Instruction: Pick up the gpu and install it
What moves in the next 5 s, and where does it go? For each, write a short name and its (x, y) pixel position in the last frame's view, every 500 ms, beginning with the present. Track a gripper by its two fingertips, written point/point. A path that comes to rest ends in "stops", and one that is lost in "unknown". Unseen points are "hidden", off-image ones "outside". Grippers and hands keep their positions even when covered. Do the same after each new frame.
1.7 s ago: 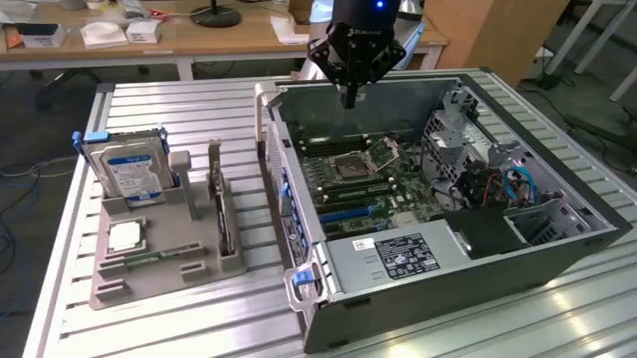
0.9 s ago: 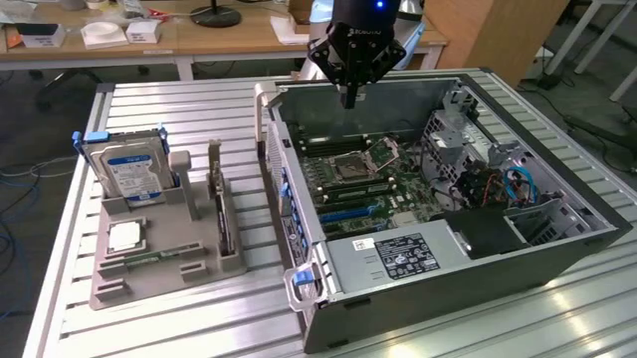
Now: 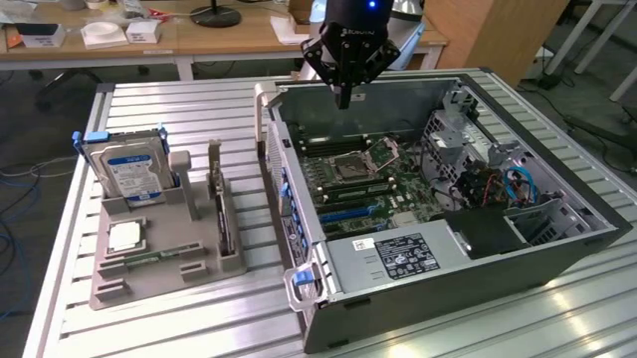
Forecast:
gripper: (342, 106)/(341, 106) (338, 107)/(338, 107) (335, 107)/(334, 107) (330, 107)/(330, 107) (325, 108)/(325, 108) (321, 108)/(321, 108) (317, 109)/(317, 109) (313, 109)/(313, 109) (309, 109)/(309, 109) (306, 110)/(306, 110) (302, 110)/(302, 110)

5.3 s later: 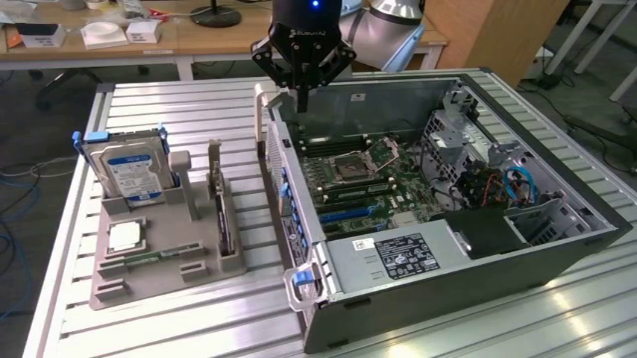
gripper: (300, 110)/(300, 110) (296, 111)/(296, 111) (293, 111)/(293, 111) (289, 112)/(289, 112) (284, 112)/(284, 112) (279, 113)/(279, 113) (274, 114)/(273, 114) (268, 115)/(268, 115) (263, 115)/(263, 116) (258, 116)/(258, 116) (253, 117)/(253, 117)

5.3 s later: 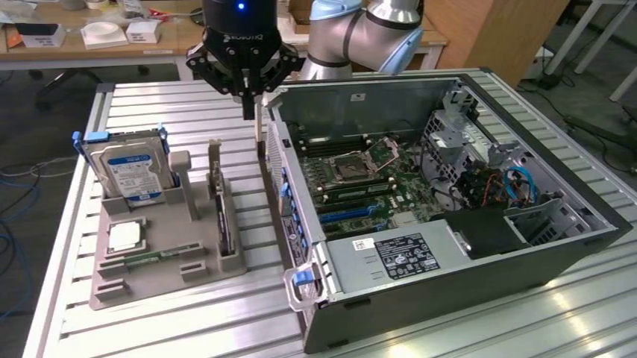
gripper: (250, 117)/(250, 117) (244, 118)/(244, 118) (240, 119)/(239, 119) (234, 120)/(234, 120) (225, 122)/(225, 122) (216, 124)/(216, 124) (208, 126)/(208, 126) (202, 127)/(202, 127) stops

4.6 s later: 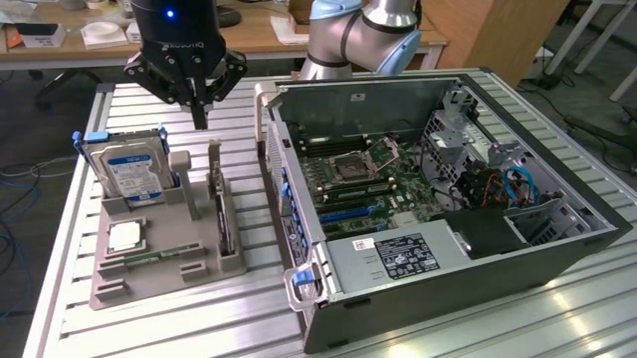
gripper: (202, 127)/(202, 127) (205, 127)/(199, 128) (214, 126)/(189, 128) (219, 125)/(184, 127) (221, 124)/(182, 127) (221, 125)/(181, 128) (221, 128)/(181, 131) (221, 130)/(181, 134) (222, 134)/(181, 139) (222, 138)/(182, 143) (223, 143)/(182, 148)

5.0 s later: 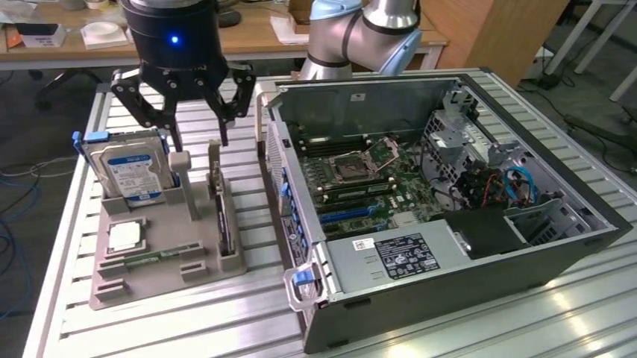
gripper: (223, 143)/(182, 148) (224, 149)/(183, 154) (224, 153)/(184, 159) (225, 157)/(184, 163) (225, 162)/(185, 168) (226, 167)/(186, 173) (227, 172)/(187, 178) (228, 175)/(188, 181) (229, 178)/(190, 184) (232, 180)/(193, 186) (233, 183)/(195, 189)

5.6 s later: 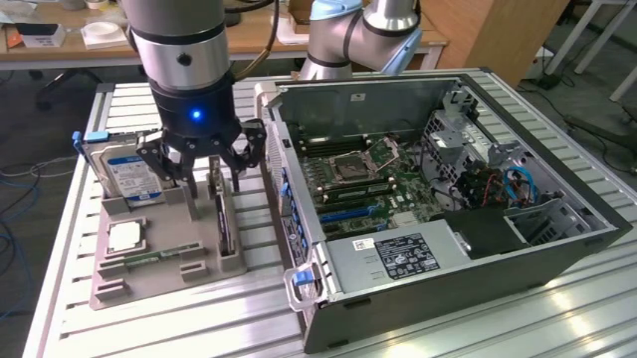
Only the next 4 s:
gripper: (235, 188)/(197, 195) (235, 192)/(198, 199) (236, 196)/(200, 203) (237, 200)/(201, 207) (238, 204)/(203, 210) (239, 207)/(203, 213) (239, 209)/(204, 215) stops

